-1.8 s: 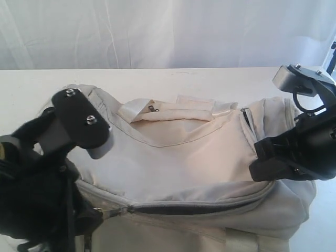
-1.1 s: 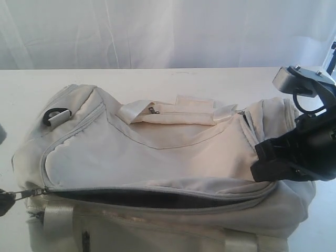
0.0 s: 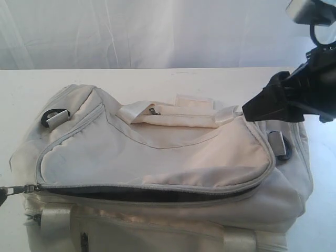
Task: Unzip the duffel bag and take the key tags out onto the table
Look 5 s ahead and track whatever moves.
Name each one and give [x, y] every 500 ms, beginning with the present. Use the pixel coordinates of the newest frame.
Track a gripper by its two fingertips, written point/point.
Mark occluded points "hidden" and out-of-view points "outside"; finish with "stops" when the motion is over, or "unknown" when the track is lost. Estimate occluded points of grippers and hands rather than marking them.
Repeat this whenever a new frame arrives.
beige duffel bag: [163, 173] [163, 173] [163, 173] [163, 173] [163, 173] [163, 173] [171, 173] stops
robot's left gripper: outside/[2, 192] outside outside [9, 204]/[11, 207] [3, 177]/[5, 179] outside/[0, 174] [38, 133]/[41, 135] [46, 114]/[48, 115] [55, 123]/[56, 125] [46, 116]/[48, 117] [57, 103]/[58, 105]
robot's right gripper: [243, 115]/[266, 112] [218, 103]/[240, 94] [146, 157]/[169, 130] [78, 233]/[95, 177] [49, 230]/[61, 193] [69, 207]/[70, 205] [93, 215]/[94, 213] [99, 219]/[100, 217] [99, 230]/[108, 208] [54, 194]/[81, 145] [69, 190]/[70, 188]

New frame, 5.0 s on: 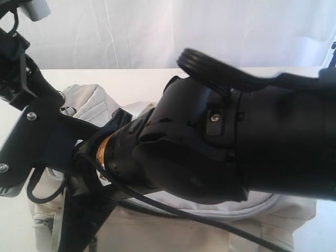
beige duffel bag: [171, 173] [171, 173] [171, 173] [171, 173] [171, 173] [171, 173] [171, 173] [171, 173] [171, 164] [171, 165] [172, 167]
robot's left gripper: [57, 103]/[58, 105] [89, 67]/[91, 68] [97, 69]/[99, 71] [71, 43]/[97, 58] [18, 69]/[30, 76] outside outside outside [12, 199]/[13, 201] [36, 216]/[37, 218] [58, 162]/[59, 163]
robot's right gripper: [69, 190]/[70, 188] [70, 191]/[71, 189] [71, 189]/[72, 187] [72, 196]/[74, 192] [86, 208]/[108, 165] [121, 230]/[138, 185] [126, 202]/[133, 186] [147, 99]/[148, 98] [174, 52]/[175, 51] [173, 51]/[194, 32] [171, 57]/[176, 53]

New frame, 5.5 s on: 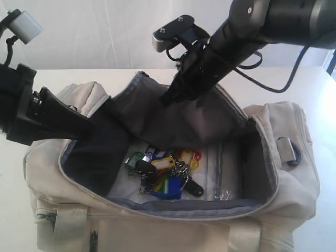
beige duffel bag: [172, 170] [172, 170] [172, 170] [174, 169] [178, 168] [193, 168] [219, 171] [216, 172] stops
ring of colourful key tags: [165, 173] [165, 173] [165, 173] [165, 172] [166, 170] [179, 168] [205, 170] [209, 175] stops
robot's left gripper: [93, 132]/[94, 133] [91, 137]/[92, 138] [90, 137]/[91, 138] [70, 132]/[70, 133] [69, 143]/[69, 145] [69, 143]/[69, 145] [70, 142]/[70, 143] [102, 98]/[102, 99] [200, 141]/[202, 143] [209, 151]/[233, 190] [214, 167]/[239, 207]
robot's right gripper: [173, 99]/[173, 99] [221, 104]/[221, 104] [247, 49]/[247, 49] [290, 125]/[319, 118] [275, 152]/[302, 150] [335, 137]/outside outside [308, 124]/[329, 126] [316, 100]/outside [319, 96]/outside [319, 96]/outside

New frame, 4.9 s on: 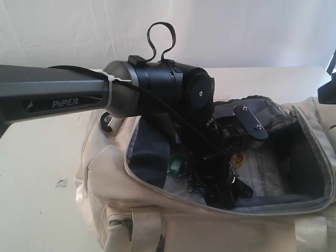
ring of colourful key tags: [209, 176] [209, 175] [212, 172] [222, 159] [221, 137] [176, 92] [87, 61] [49, 106] [52, 156] [54, 172] [54, 174]
robot's left gripper: [213, 167]/[239, 208] [218, 180]/[230, 199] [223, 153]/[229, 162] [221, 132]/[226, 141] [223, 90]/[229, 99] [162, 27]/[169, 35] outside [21, 64]/[29, 69] [48, 134]/[55, 137] [50, 145]/[68, 153] [38, 112]/[63, 124]
robot's right gripper: [319, 96]/outside [319, 95]/outside [317, 105]/outside stops

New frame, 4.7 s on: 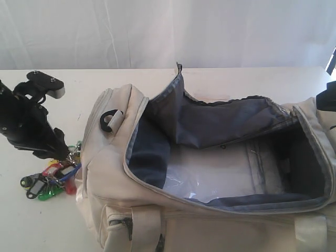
robot's left gripper: [47, 144]/[71, 154] [15, 84]/[43, 96] outside outside outside outside outside outside outside outside outside
robot's right gripper: [318, 103]/outside [317, 102]/outside [333, 101]/outside outside stops

